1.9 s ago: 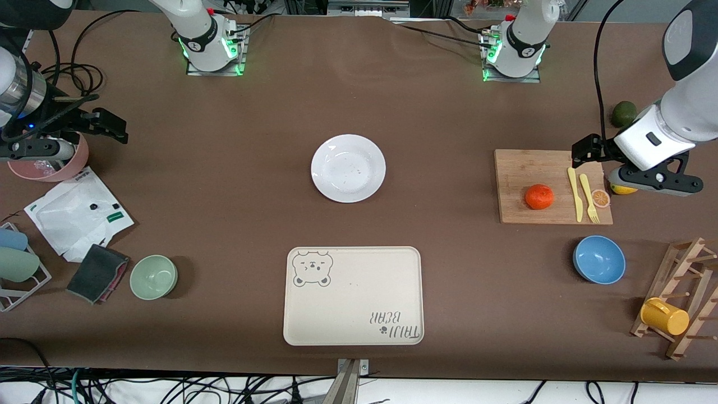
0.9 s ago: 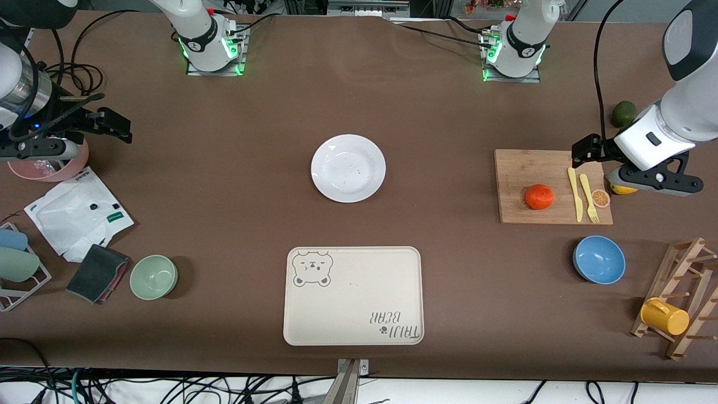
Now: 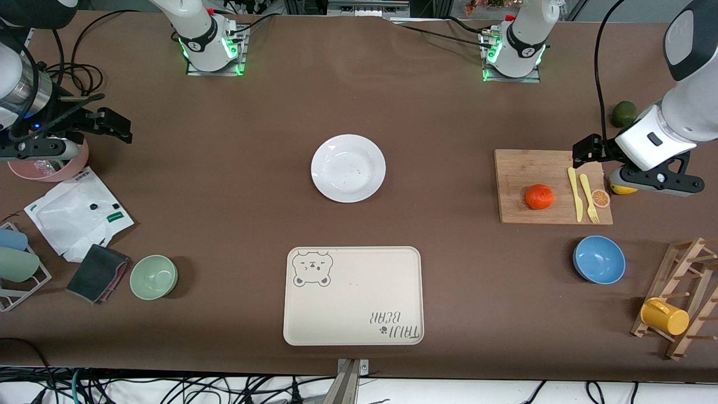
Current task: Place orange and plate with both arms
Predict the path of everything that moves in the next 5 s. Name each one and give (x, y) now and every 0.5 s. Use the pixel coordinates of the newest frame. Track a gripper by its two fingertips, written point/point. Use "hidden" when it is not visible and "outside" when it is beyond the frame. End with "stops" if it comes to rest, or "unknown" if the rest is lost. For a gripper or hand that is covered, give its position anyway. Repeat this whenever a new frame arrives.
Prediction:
orange: (540, 196) (540, 196) (540, 196) (540, 196) (540, 196) hidden (537, 198) (525, 201) (474, 205) (405, 198) (373, 189)
robot's left gripper: (576, 164)/(619, 171) (573, 157)/(615, 165) (554, 179)/(591, 185) (533, 199)/(565, 206) (522, 198)/(552, 204) (523, 201)/(554, 203) (525, 202)/(550, 202) (517, 205)/(541, 204) (475, 217)/(500, 211) (395, 208)/(416, 195) (351, 188)/(368, 173)

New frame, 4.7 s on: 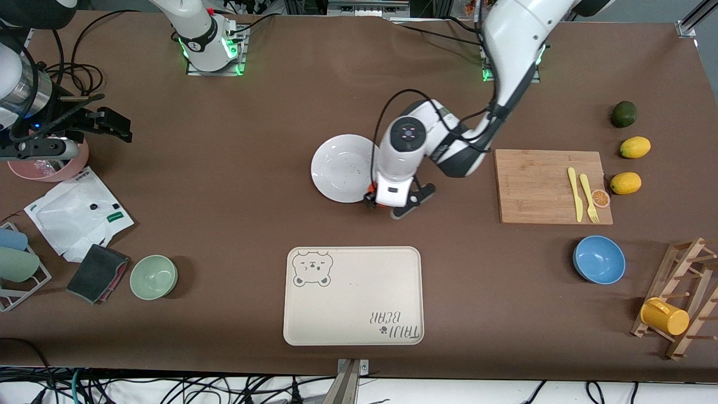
orange: (381, 194) (368, 186) (355, 178) stops
robot's left gripper: (374, 204)/(394, 190) (345, 181)/(362, 166) (349, 190)/(369, 171) (407, 214)/(432, 194) (475, 213)/(510, 199) (540, 183)/(582, 175) (576, 168)/(617, 169) (570, 152)/(615, 156) (573, 154)/(616, 157) stops
robot's right gripper: (85, 140)/(128, 139) (91, 139)/(134, 138) (113, 138)/(153, 135) (150, 147)/(185, 142) (199, 158)/(229, 151) (239, 172)/(264, 163) (263, 173)/(283, 163) (283, 168)/(299, 155) (294, 170)/(308, 160) (305, 169)/(315, 162) (307, 169)/(315, 163)

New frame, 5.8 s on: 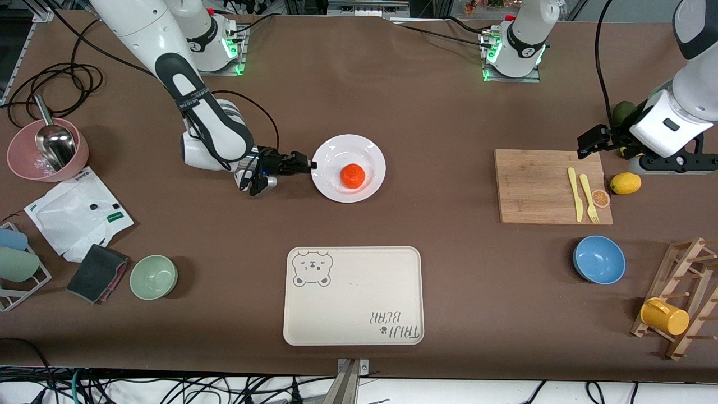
orange: (352, 176) (352, 176) (352, 176) (352, 176) (353, 176) (357, 180) (357, 194) (353, 227) (353, 252) (356, 269) (358, 286)
white plate: (348, 168) (348, 168) (348, 168) (348, 168) (350, 168) (353, 172) (353, 186) (350, 218) (351, 242) (354, 259) (357, 276)
robot's right gripper: (312, 169)/(317, 165) (314, 167)/(320, 164) (317, 167)/(321, 164) (318, 166)/(322, 164) (321, 166)/(323, 164) (324, 167)/(325, 166) (326, 180)/(327, 180) (320, 209)/(320, 208) (321, 246)/(322, 246) (333, 263)/(333, 263) (331, 266)/(332, 266)

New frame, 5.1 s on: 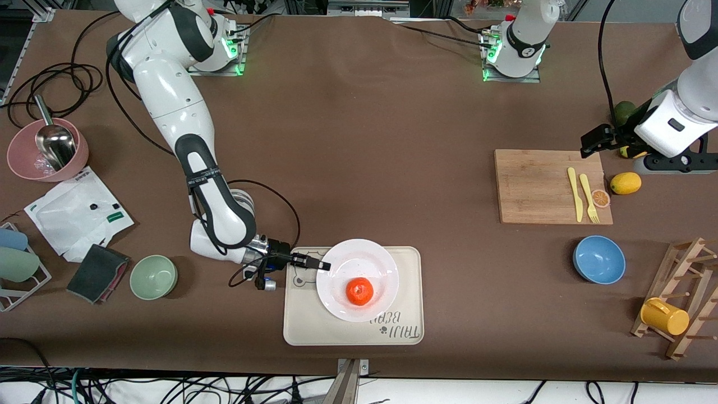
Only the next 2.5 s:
robot's right gripper: (330, 267)/(331, 267) (324, 267)/(329, 268) (310, 271)/(315, 271) (307, 267)/(314, 265) (267, 253)/(286, 244) (184, 214)/(215, 202)

